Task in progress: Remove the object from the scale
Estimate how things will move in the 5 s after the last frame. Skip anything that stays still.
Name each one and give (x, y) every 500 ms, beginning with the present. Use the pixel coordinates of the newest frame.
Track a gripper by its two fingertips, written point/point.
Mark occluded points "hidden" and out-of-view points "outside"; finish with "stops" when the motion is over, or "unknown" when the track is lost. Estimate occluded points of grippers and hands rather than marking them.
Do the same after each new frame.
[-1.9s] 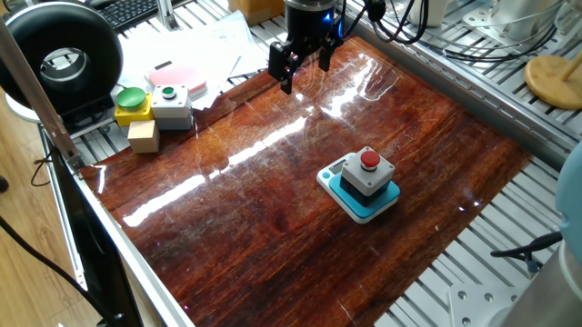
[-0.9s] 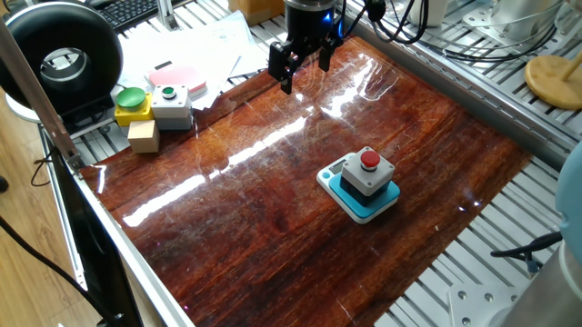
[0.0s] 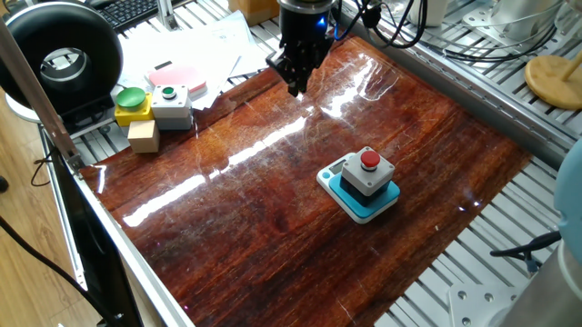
gripper: (296, 92)/(296, 92) (294, 94)/(295, 94) (293, 99)/(294, 99) (293, 101)/(293, 101) (291, 100)/(292, 100) (290, 103)/(290, 102) (288, 107)/(293, 105) (311, 112)/(321, 106) (351, 122)/(363, 111) (359, 125)/(371, 114) (371, 137)/(384, 125)

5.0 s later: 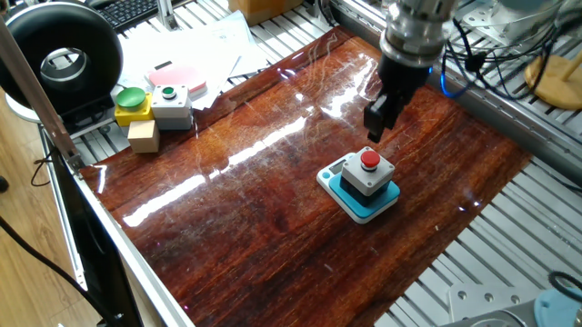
grey box with red push button: (367, 176) (367, 176) (367, 176) (367, 176) (367, 176) (367, 176) (368, 175) (369, 170) (371, 156) (366, 152) (349, 147)
gripper: (371, 137)/(384, 125) (368, 155)/(385, 139) (369, 162)/(384, 146) (366, 166)/(381, 150) (364, 168)/(379, 152) (365, 168)/(378, 155) (367, 165)/(376, 157) (370, 157)/(374, 153) (374, 141)/(376, 139) (368, 135)/(369, 133) (349, 129)/(350, 128)

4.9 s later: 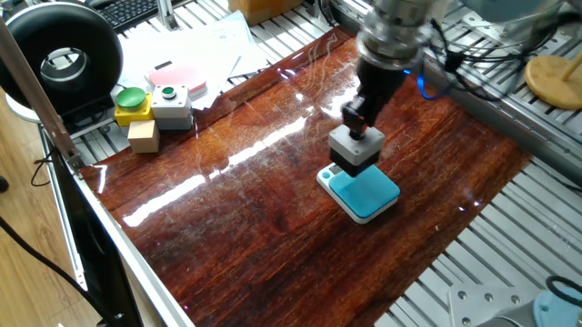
grey box with red push button: (356, 148) (321, 143) (306, 139) (294, 132) (271, 127) (269, 123) (267, 120) (268, 124) (276, 130) (281, 134) (282, 137)
gripper: (357, 131)/(357, 130) (316, 125)/(317, 124) (305, 120)/(306, 120) (292, 115)/(293, 114) (271, 110)/(272, 109) (267, 104)/(267, 104) (268, 104)/(268, 104) (269, 110)/(269, 110) (275, 115)/(276, 114) (282, 120)/(283, 120) (281, 123)/(281, 122)

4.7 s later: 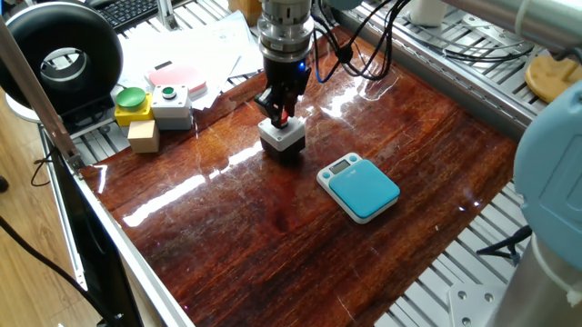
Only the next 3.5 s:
gripper: (282, 121)/(282, 121) (281, 123)/(281, 123) (277, 130)/(288, 121) (286, 132)/(300, 119) (293, 129)/(303, 120) (301, 120)/(303, 118) (293, 113)/(297, 111) (302, 110)/(305, 108)

